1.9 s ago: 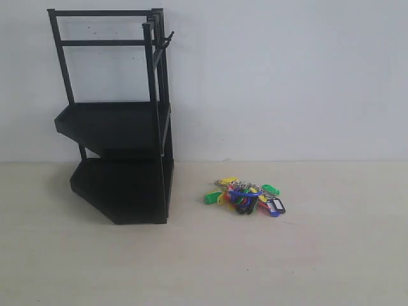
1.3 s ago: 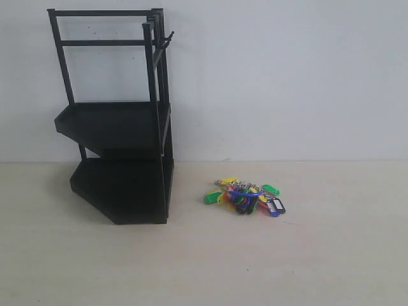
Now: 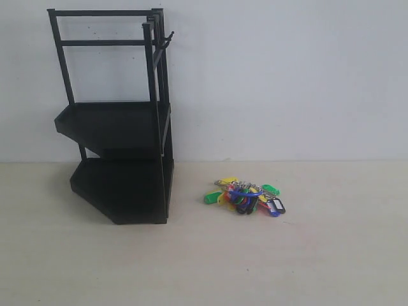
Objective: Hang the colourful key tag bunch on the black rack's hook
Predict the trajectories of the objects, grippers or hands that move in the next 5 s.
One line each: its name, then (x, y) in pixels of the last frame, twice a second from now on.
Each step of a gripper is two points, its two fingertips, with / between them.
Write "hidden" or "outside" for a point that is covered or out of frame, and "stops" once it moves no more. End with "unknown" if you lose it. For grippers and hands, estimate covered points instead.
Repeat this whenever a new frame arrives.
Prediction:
robot's right gripper: outside outside outside outside (381, 143)/(381, 143) (297, 176)/(297, 176) (272, 165)/(272, 165) (259, 176)/(259, 176) (255, 192)/(255, 183) (253, 202)/(253, 186) (252, 206)/(251, 189)

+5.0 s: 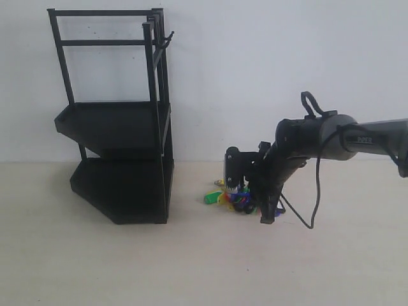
colourful key tag bunch: (245, 197) (246, 195) (240, 178) (261, 150) (283, 123) (263, 120) (232, 123) (205, 109) (192, 92) (179, 92) (176, 94)
robot's right gripper: (252, 206)/(251, 189) (249, 198)/(249, 196) (255, 152)/(257, 152) (331, 94)/(333, 95) (306, 74)/(308, 74) (279, 87)/(282, 86) (242, 91)/(244, 91) (218, 75)/(220, 73) (203, 59)/(206, 58) (174, 58)/(177, 57) (162, 63)/(165, 62)

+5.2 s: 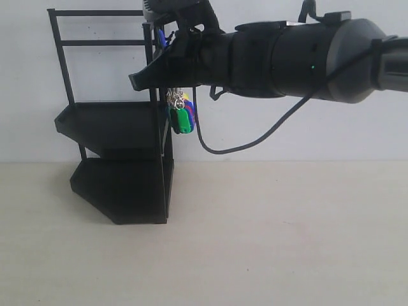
colourful key tag bunch: (178, 94) (167, 101) (166, 106) (167, 104) stops
robot's right gripper: (163, 63)/(165, 62) (155, 66)/(176, 58) (193, 32)/(207, 28) (269, 69)/(269, 69) (375, 85)/(376, 85) outside outside outside outside outside outside

